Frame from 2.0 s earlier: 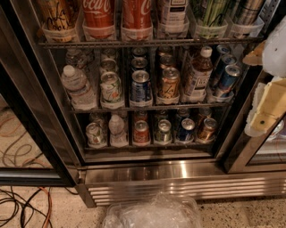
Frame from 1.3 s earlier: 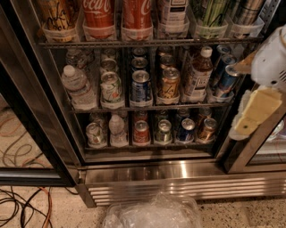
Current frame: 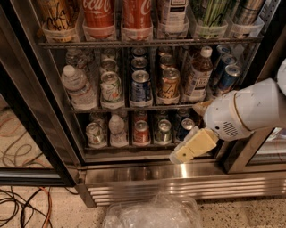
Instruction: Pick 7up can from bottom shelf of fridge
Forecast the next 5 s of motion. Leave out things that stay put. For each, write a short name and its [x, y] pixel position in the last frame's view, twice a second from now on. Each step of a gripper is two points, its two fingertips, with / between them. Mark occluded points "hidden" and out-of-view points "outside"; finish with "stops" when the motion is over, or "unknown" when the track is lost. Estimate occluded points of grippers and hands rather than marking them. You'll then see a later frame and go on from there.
robot gripper: [172, 160]/[193, 106] [149, 176]/[177, 124] [132, 183]/[164, 132] [118, 186]/[154, 137] [104, 188]/[144, 141] [87, 195]/[130, 149] [72, 200]/[115, 154] [58, 207]/[105, 158] [43, 218]/[96, 163] [34, 224]/[90, 167] [33, 226]/[86, 171]

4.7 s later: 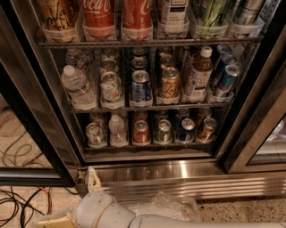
robot gripper: [34, 224]/[90, 167] [33, 226]/[84, 173] [37, 219]/[93, 173] [46, 207]/[107, 170] [61, 197]/[119, 167] [69, 180]/[125, 157] [77, 163]/[130, 146] [78, 152]/[130, 143] [76, 151]/[127, 144] [76, 151]/[122, 146] [80, 151]/[114, 149]

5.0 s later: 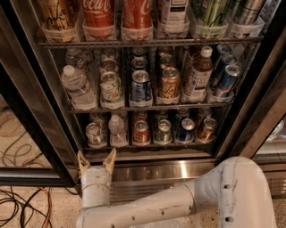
robot gripper: [80, 151]/[114, 149] [81, 147]/[113, 146] [82, 143]/[111, 143] [84, 140]/[109, 139] [86, 137]/[106, 136] [85, 134]/[107, 134] [86, 133]/[109, 133] [87, 132]/[110, 132] stops

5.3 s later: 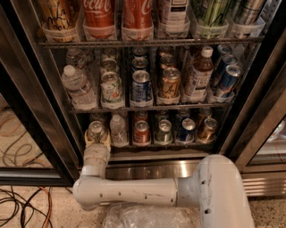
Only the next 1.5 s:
robot gripper: [87, 130]/[108, 130] [85, 133]/[107, 131] [83, 135]/[107, 131] [82, 137]/[106, 131]

